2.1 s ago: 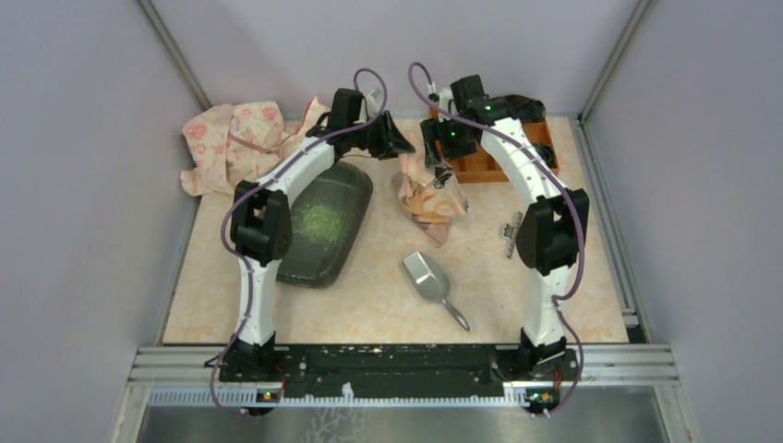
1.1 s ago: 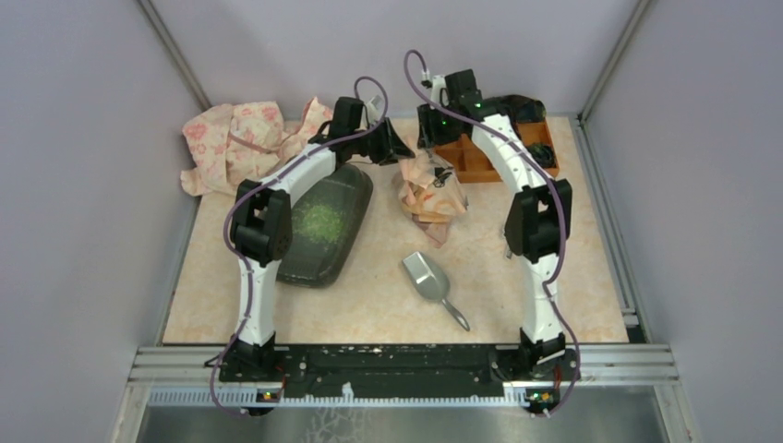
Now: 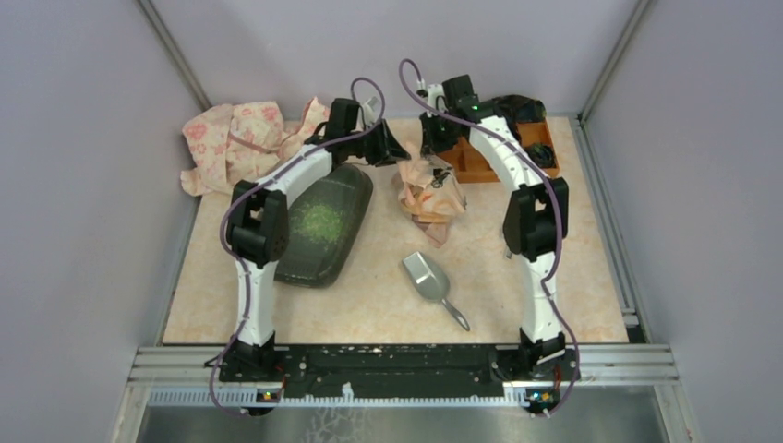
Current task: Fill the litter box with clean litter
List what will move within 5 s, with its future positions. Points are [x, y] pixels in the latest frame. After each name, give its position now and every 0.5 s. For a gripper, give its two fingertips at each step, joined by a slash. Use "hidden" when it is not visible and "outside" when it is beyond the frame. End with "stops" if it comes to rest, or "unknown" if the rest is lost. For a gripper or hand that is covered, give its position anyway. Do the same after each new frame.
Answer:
robot's left gripper: [405, 161]/[411, 157] [409, 163]/[413, 160] [416, 160]/[420, 158] [416, 158]/[421, 156] [417, 162]/[421, 159] [418, 161]/[422, 159] [418, 153]/[423, 150] [419, 133]/[423, 130] [418, 133]/[422, 130] [418, 134]/[422, 131] [415, 140]/[421, 135]
robot's right gripper: [423, 154]/[423, 154] [430, 140]/[430, 140] [441, 168]/[453, 164] [434, 175]/[447, 172] [432, 181]/[443, 178] [438, 179]/[438, 179] [448, 155]/[448, 155] [437, 195]/[460, 191] [434, 201]/[454, 196] [448, 181]/[448, 181] [438, 160]/[448, 157]

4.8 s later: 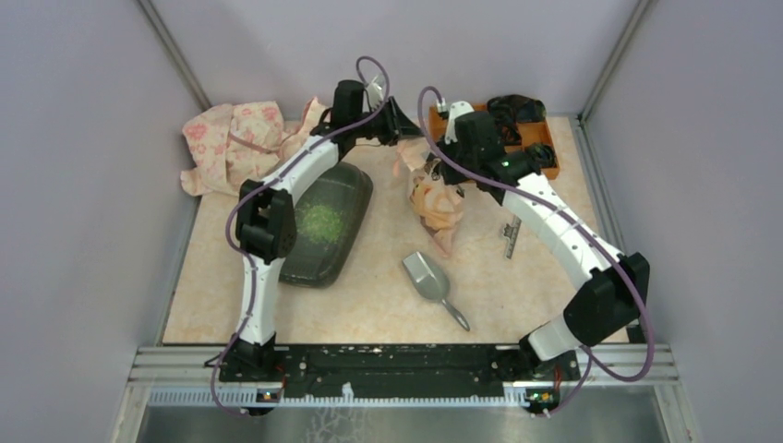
peach printed litter bag: [434, 196] [439, 201] [442, 202] [443, 204] [447, 199] [453, 194] [457, 194] [457, 195] [455, 196] [451, 201] [448, 202]
robot's left gripper: [421, 137]/[425, 134] [377, 114]/[380, 113] [419, 205]/[419, 205] [438, 202]/[438, 202] [430, 200]/[430, 200] [432, 217]/[432, 217] [450, 213]/[450, 213] [424, 184]/[426, 183] [413, 187]/[420, 184] [418, 187]/[428, 184] [423, 180]/[439, 174]
robot's right gripper: [442, 169]/[442, 169] [471, 140]/[484, 140] [492, 196]/[492, 196] [439, 202]/[439, 202] [463, 190]/[463, 190] [473, 218]/[473, 218] [464, 200]/[464, 200] [466, 152]/[500, 149] [459, 151]/[489, 147] [461, 180]/[461, 180] [450, 185]/[450, 185]

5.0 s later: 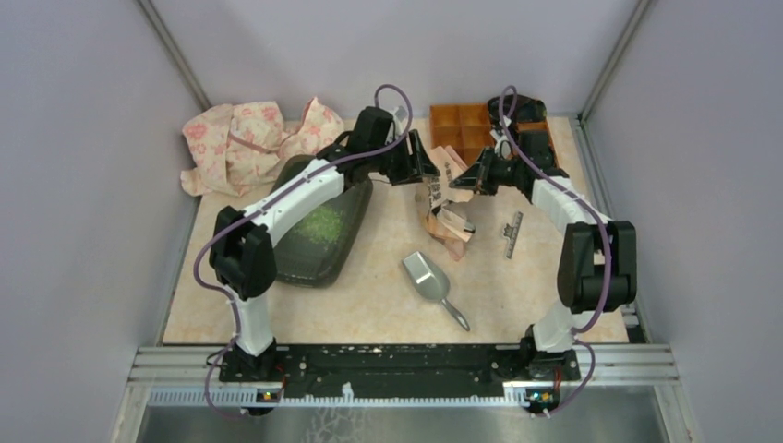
peach printed litter bag: [448, 202] [449, 202] [442, 201] [422, 193] [409, 185] [407, 184] [407, 185] [411, 191] stops
robot's left gripper: [423, 180]/[439, 174] [424, 191]/[437, 188] [431, 186]/[431, 186] [397, 163]/[397, 163] [395, 161]/[395, 161] [391, 160]/[391, 160] [389, 158]/[389, 158] [399, 162]/[399, 162] [398, 165]/[398, 165] stops
robot's right gripper: [450, 185]/[450, 185] [447, 184]/[447, 184] [452, 186]/[458, 189] [449, 202]/[466, 196] [425, 205]/[441, 195] [402, 196]/[415, 181] [409, 181]/[409, 180] [428, 182]/[428, 182] [444, 171]/[468, 152] [403, 182]/[417, 158] [392, 190]/[402, 169]

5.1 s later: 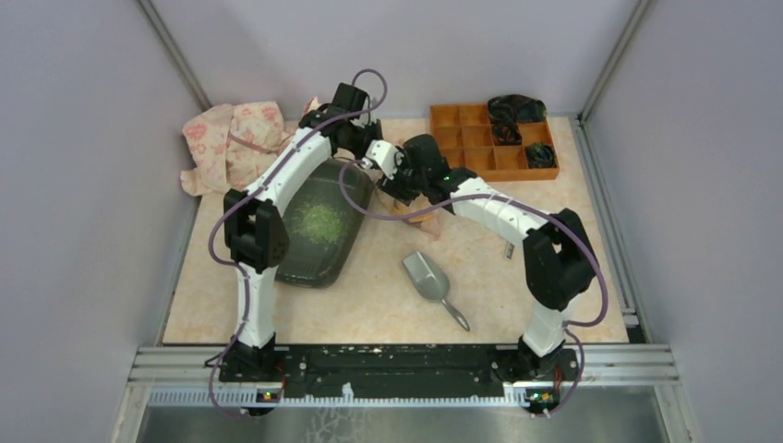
peach printed litter bag: [410, 196] [415, 204] [430, 218] [428, 217] [428, 217] [428, 217] [420, 208] stops
robot's left gripper: [394, 167]/[394, 167] [376, 157]/[389, 150] [381, 157]/[406, 150] [400, 178]/[426, 173] [405, 184]/[425, 179] [415, 184]/[415, 184] [400, 179]/[400, 179] [394, 177]/[394, 177] stops
robot's right gripper: [393, 191]/[401, 173] [406, 191]/[407, 191] [429, 202]/[429, 201] [423, 202]/[423, 202] [424, 202]/[424, 202] [424, 202]/[425, 202] [422, 159]/[439, 145] [473, 182]/[490, 181] [495, 229]/[498, 229] [501, 229]/[512, 230] [511, 234]/[513, 234]

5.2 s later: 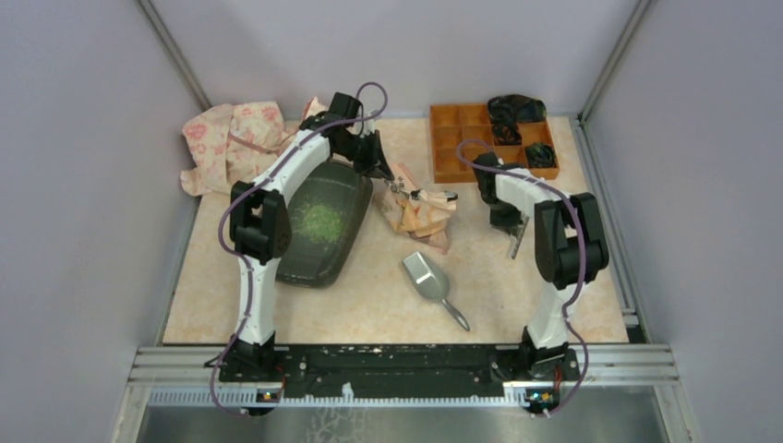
long silver bag clip: [517, 236] [483, 209] [431, 165] [414, 170] [404, 172] [397, 173] [394, 168] [388, 171] [383, 175] stops
robot's left gripper: [392, 178]/[392, 178] [393, 178]/[393, 178] [391, 178]/[395, 176] [389, 176]/[398, 171] [384, 167]/[393, 161] [387, 167]/[394, 161] [392, 161]/[394, 155] [393, 156]/[394, 149] [392, 149]/[393, 147] stops
robot's right gripper: [515, 233]/[515, 233] [499, 191]/[499, 191] [440, 167]/[440, 167] [412, 170]/[412, 171] [410, 174]/[410, 174] [405, 175]/[405, 175] [403, 169]/[403, 169] [401, 168]/[401, 168] [394, 175]/[394, 175] [397, 173]/[397, 179] [399, 168]/[399, 174]

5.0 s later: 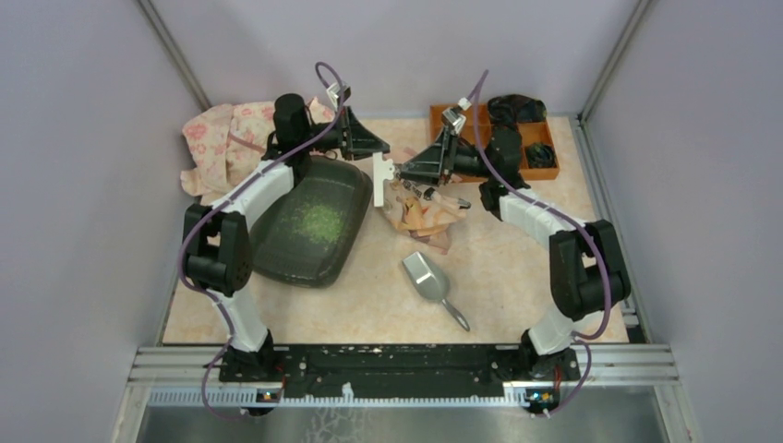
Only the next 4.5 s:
robot's left gripper: [388, 148]/[388, 147] [388, 149]/[388, 147] [388, 150]/[388, 149] [389, 151]/[388, 149] [391, 143]/[391, 137] [388, 143]/[389, 136] [377, 143]/[378, 135] [379, 156]/[380, 150] stops
robot's right gripper: [399, 168]/[399, 174] [393, 170]/[395, 175] [389, 173]/[390, 174] [388, 172]/[389, 174] [385, 169]/[386, 170] stops

